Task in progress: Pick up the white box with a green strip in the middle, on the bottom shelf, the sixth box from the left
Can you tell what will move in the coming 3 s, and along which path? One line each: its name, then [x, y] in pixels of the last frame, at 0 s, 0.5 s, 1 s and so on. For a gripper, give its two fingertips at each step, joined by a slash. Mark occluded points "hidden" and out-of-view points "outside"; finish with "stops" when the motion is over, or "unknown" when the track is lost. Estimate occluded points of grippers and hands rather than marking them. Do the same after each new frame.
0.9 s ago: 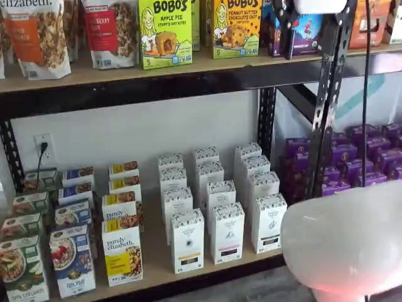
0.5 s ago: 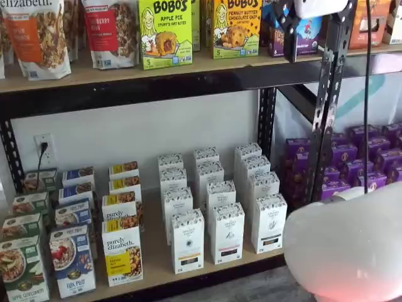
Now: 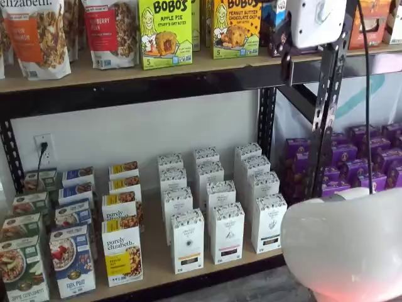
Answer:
gripper: [287, 81]/[324, 73] [281, 122]/[314, 114] [275, 160]/[305, 153] [274, 196]/[301, 189] [272, 212]/[297, 205] [267, 220]/[291, 213] [261, 218]/[283, 211]

